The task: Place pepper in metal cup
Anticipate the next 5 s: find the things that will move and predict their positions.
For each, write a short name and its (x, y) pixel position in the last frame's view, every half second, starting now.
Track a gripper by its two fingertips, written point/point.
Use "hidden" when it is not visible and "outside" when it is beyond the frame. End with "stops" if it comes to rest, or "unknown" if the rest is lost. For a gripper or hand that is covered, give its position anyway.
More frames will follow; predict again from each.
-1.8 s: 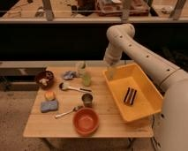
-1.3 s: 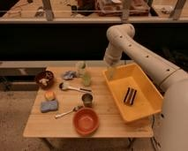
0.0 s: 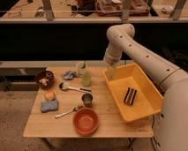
robot's right gripper: (108, 79)/(104, 62) (105, 73)/(101, 58) (97, 65)/(97, 50) (87, 66)/(92, 51) (87, 65)/(92, 51) (88, 68)/(90, 55) (89, 70)/(91, 56) (90, 72)/(91, 57) (87, 71)/(89, 57) (86, 73)/(87, 59) (85, 73)/(87, 59)

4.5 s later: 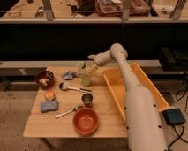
green pepper: (83, 68) (83, 68) (83, 68) (83, 68) (82, 67) (82, 66) (80, 63) (80, 58) (86, 63) (92, 70) (92, 76)
robot's right gripper: (86, 73)/(87, 59) (85, 73)/(87, 59) (84, 73)/(86, 60) (82, 74)/(84, 60) (81, 71)/(82, 64) (81, 67)/(81, 66) (80, 63)/(80, 62) (80, 58)/(81, 57) (88, 62)/(88, 61) (92, 68)/(92, 67) (92, 70)/(92, 70)

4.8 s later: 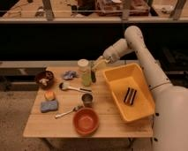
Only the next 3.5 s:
green pepper: (93, 74) (91, 79) (89, 84) (86, 90) (87, 93) (88, 94) (88, 95) (88, 96)
robot's right gripper: (92, 70)/(92, 69) (91, 71)/(91, 71) (85, 80)/(85, 79) (85, 86)/(85, 85) (88, 88)/(87, 88) (87, 88)/(87, 88) (87, 92)/(87, 87) (89, 95)/(87, 85)

